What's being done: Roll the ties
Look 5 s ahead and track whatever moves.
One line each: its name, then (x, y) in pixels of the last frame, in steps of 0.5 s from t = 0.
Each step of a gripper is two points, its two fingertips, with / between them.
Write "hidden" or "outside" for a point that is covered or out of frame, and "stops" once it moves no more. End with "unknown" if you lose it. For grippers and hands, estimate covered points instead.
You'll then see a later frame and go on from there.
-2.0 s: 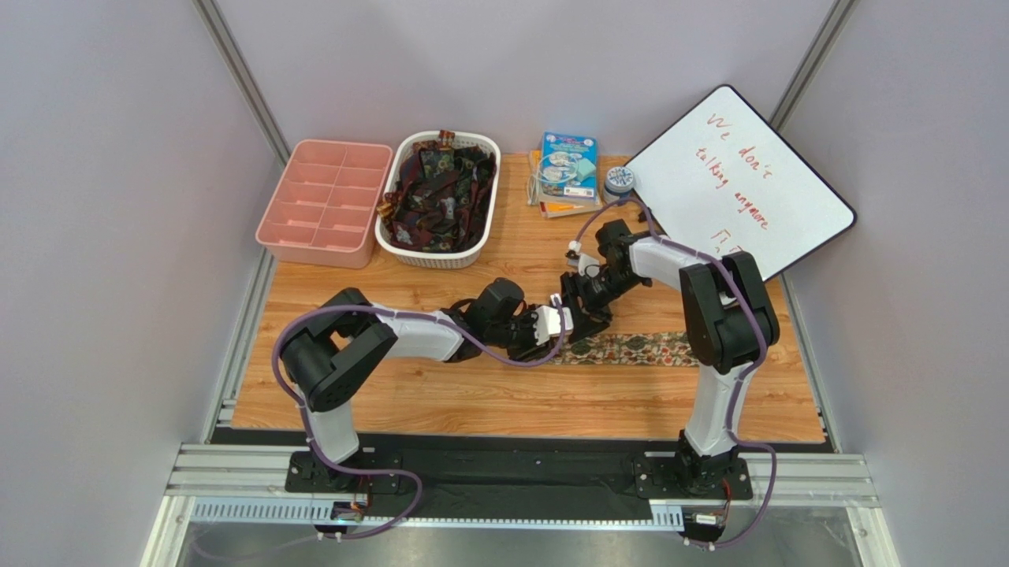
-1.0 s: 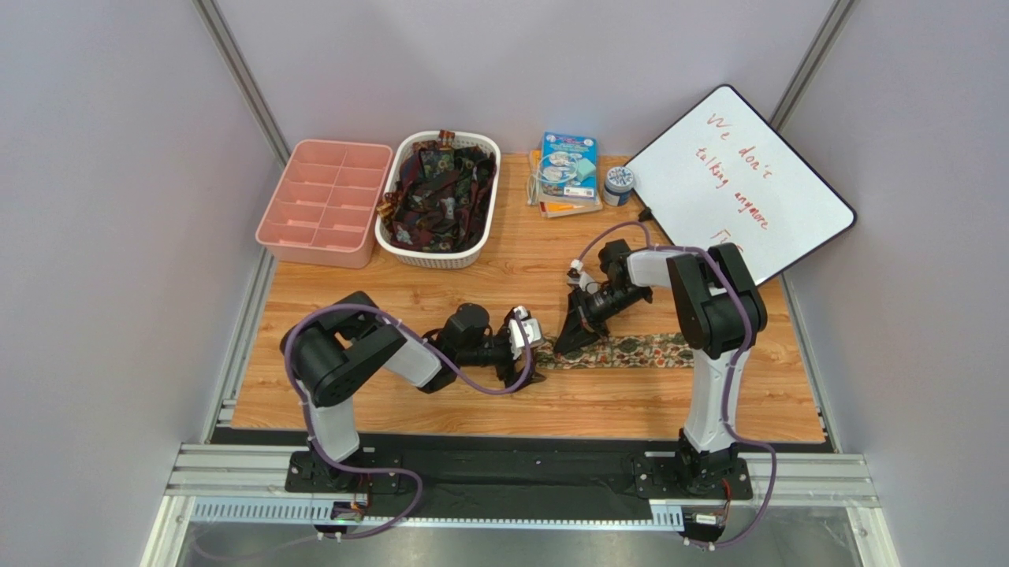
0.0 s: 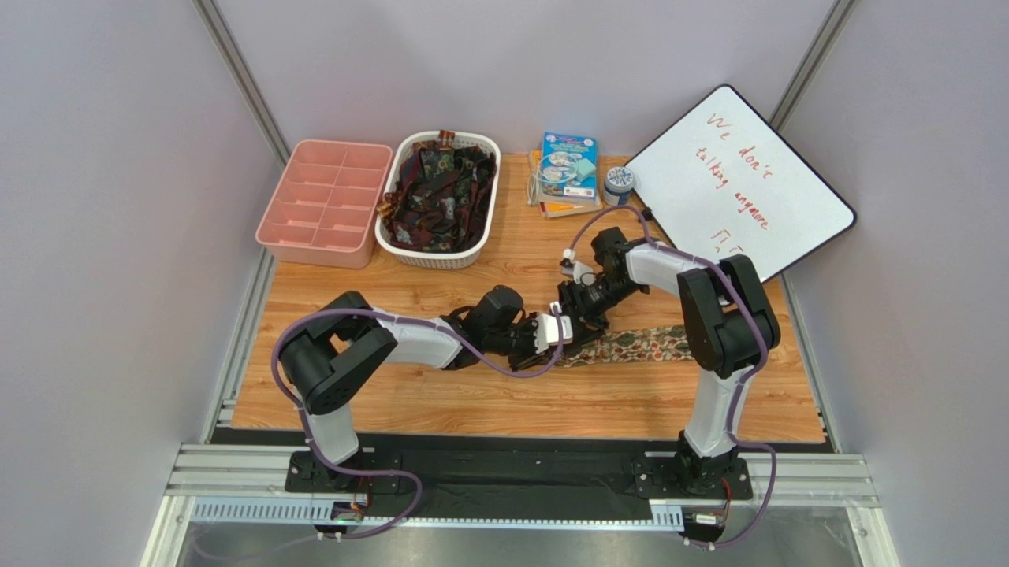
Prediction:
floral patterned tie: (631, 345) (626, 343) (621, 343) (615, 343) (614, 338) (612, 327) (613, 330) (612, 349) stops
robot's left gripper: (548, 351)/(550, 360) (522, 332)/(535, 368) (534, 309)/(548, 348) (532, 339)/(544, 374) (541, 341)/(546, 359) (535, 336)/(541, 352) (533, 340)/(538, 355) (530, 352)/(532, 369) (531, 352)/(533, 368) (530, 348)/(533, 370) (526, 334)/(535, 370)
robot's right gripper: (552, 346)/(562, 350) (560, 350)/(561, 350) (555, 353)/(555, 353) (547, 349)/(548, 349) (547, 346)/(551, 349) (553, 336)/(564, 341) (556, 327)/(563, 330) (561, 348)/(568, 352) (539, 341)/(550, 347) (537, 351)/(538, 351) (553, 356)/(553, 356)

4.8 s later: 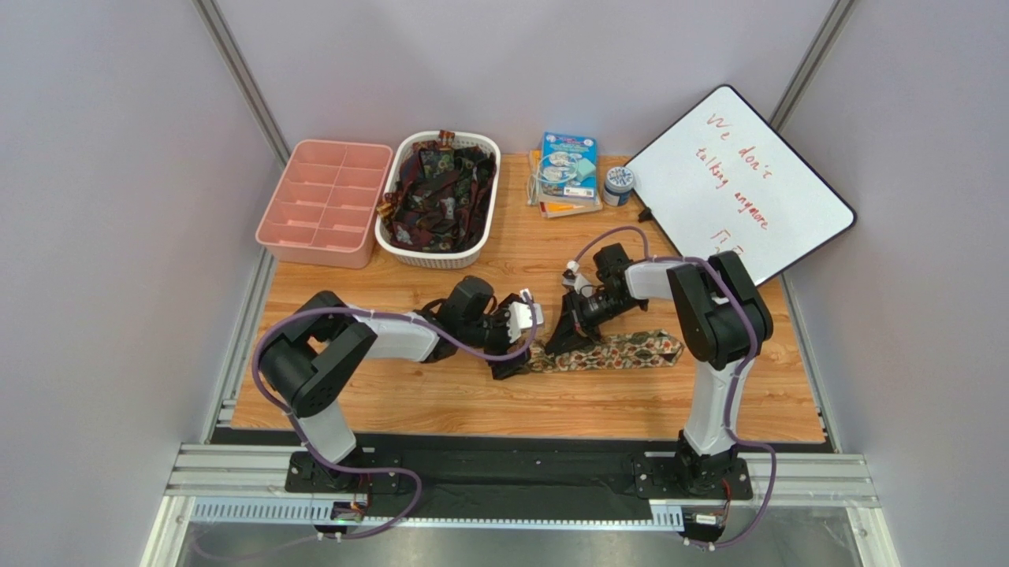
robot's left gripper: (523, 336)/(530, 371) (537, 335)/(544, 368) (543, 345)/(545, 354) (543, 344)/(544, 353) (540, 338)/(545, 360) (529, 336)/(540, 370) (556, 342)/(565, 368) (556, 345)/(559, 358) (558, 344)/(560, 357) (543, 333)/(551, 368) (551, 331)/(558, 370)
robot's right gripper: (548, 354)/(548, 354) (553, 356)/(553, 356) (559, 343)/(568, 348) (558, 338)/(564, 341) (561, 345)/(561, 345) (568, 353)/(569, 353) (565, 355)/(566, 355) (568, 335)/(581, 340) (564, 348)/(570, 351) (574, 355)/(574, 355) (580, 362)/(580, 362)

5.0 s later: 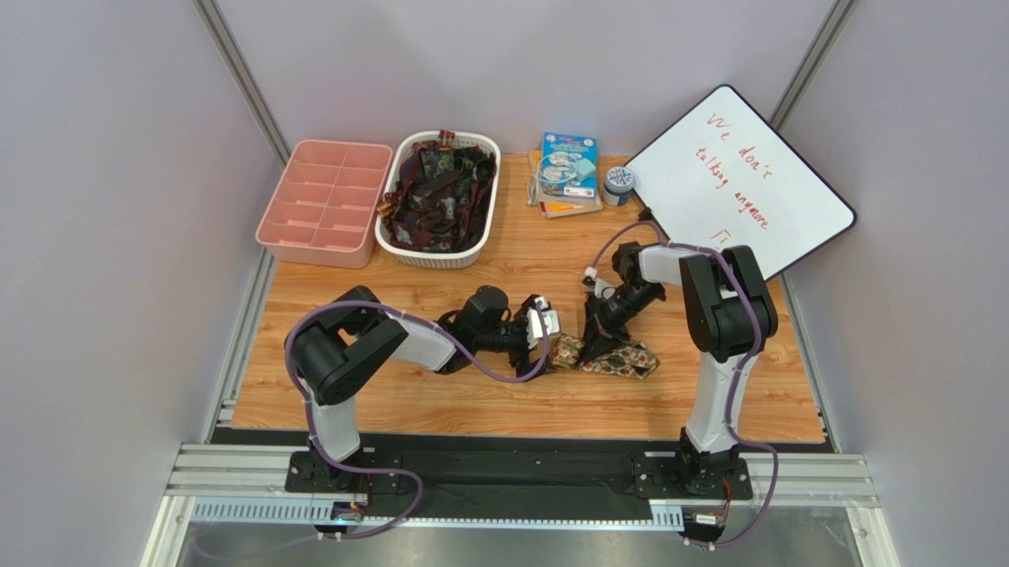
floral patterned tie: (604, 356) (605, 356) (602, 357) (597, 358) (590, 354) (586, 353) stops
robot's left gripper: (552, 330)/(558, 369) (568, 336)/(565, 378) (569, 349)/(564, 382) (563, 353)/(562, 371) (556, 347)/(557, 364) (554, 347)/(556, 364) (555, 347)/(556, 363) (542, 329)/(547, 361) (547, 329)/(553, 364) (557, 346)/(560, 360) (554, 339)/(558, 355)
robot's right gripper: (580, 362)/(581, 362) (579, 363)/(580, 363) (570, 368)/(571, 368) (572, 354)/(575, 355) (586, 360)/(589, 361) (568, 337)/(582, 343) (553, 345)/(559, 348) (565, 347)/(565, 347) (572, 356)/(572, 356) (563, 351)/(563, 351) (567, 330)/(581, 336)

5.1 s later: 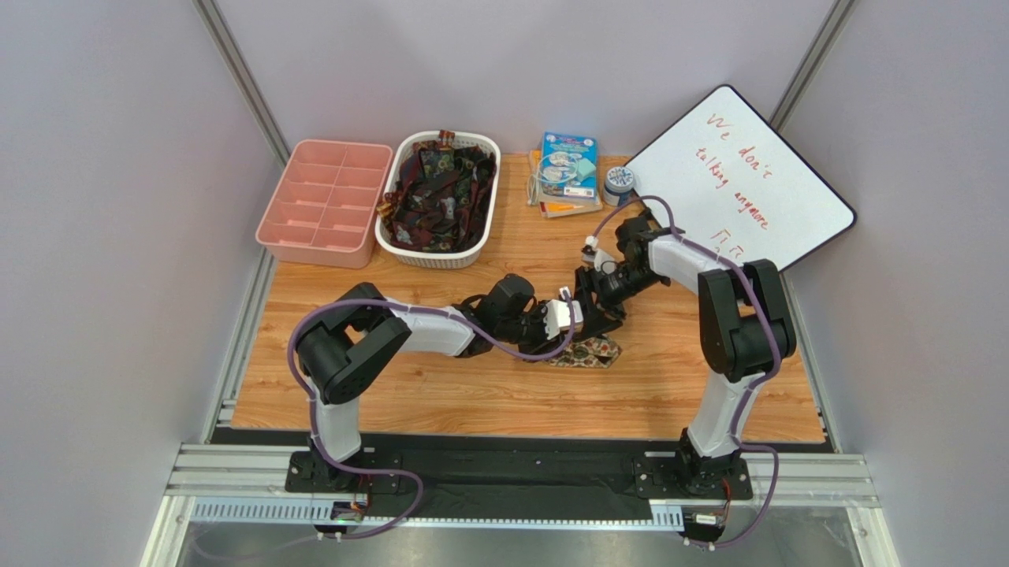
floral patterned tie: (583, 350) (582, 351) (580, 353) (579, 356) (579, 355) (580, 354) (577, 353) (570, 354) (564, 354) (550, 336) (528, 306)
robot's left gripper: (556, 339)/(559, 354) (550, 332)/(557, 363) (547, 334)/(555, 371) (568, 330)/(566, 372) (565, 349)/(563, 366) (565, 349)/(564, 365) (564, 347)/(563, 363) (564, 347)/(564, 363) (563, 346)/(563, 362) (520, 298)/(537, 328) (469, 286)/(490, 287)
robot's right gripper: (564, 332)/(578, 338) (569, 350)/(569, 350) (580, 360)/(580, 360) (578, 361)/(578, 361) (574, 357)/(583, 360) (578, 334)/(608, 349) (568, 336)/(588, 351) (562, 336)/(581, 348) (570, 343)/(570, 344) (565, 329)/(565, 329) (546, 288)/(546, 288)

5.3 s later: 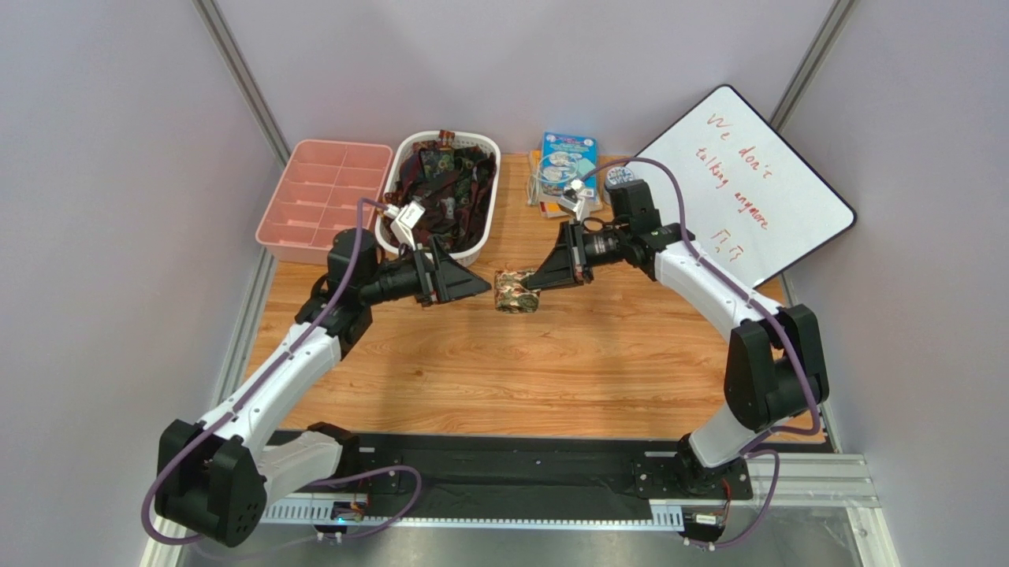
floral patterned tie: (517, 291) (501, 289) (491, 291) (477, 287) (401, 228) (338, 205) (335, 222) (341, 243) (343, 256) (341, 255) (324, 242)
pink compartment tray: (325, 202) (325, 202) (325, 202) (325, 202) (325, 202) (325, 202) (327, 203) (328, 211) (324, 226) (320, 236) (318, 236)
robot's left gripper: (474, 289)/(490, 285) (488, 304)/(501, 296) (491, 298)/(500, 290) (485, 292)/(489, 289) (399, 243)/(408, 239) (323, 208)/(336, 219) (325, 212)/(329, 227) (336, 241)/(336, 256) (342, 258)/(342, 273) (332, 233)/(337, 246) (319, 254)/(332, 249)
robot's right gripper: (530, 287)/(530, 287) (511, 283)/(511, 283) (502, 286)/(502, 287) (496, 283)/(497, 284) (504, 253)/(519, 267) (511, 258)/(527, 272) (511, 260)/(528, 274) (516, 260)/(532, 276) stops

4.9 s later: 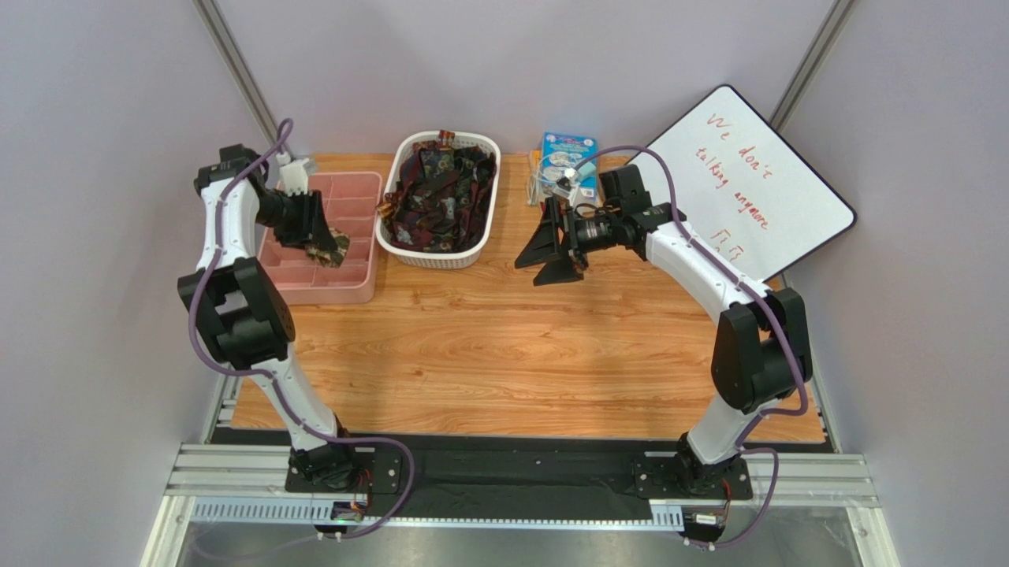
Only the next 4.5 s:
floral patterned tie: (328, 247) (317, 231) (309, 233) (290, 241) (290, 256) (291, 251) (293, 248) stops
robot's left gripper: (323, 249)/(336, 248) (315, 227)/(325, 215) (302, 233)/(309, 219) (286, 250)/(291, 235) (284, 267)/(288, 251) (287, 252)/(290, 237) (289, 255)/(292, 240) (290, 261)/(293, 246) (292, 262)/(295, 247) (293, 264)/(299, 237)

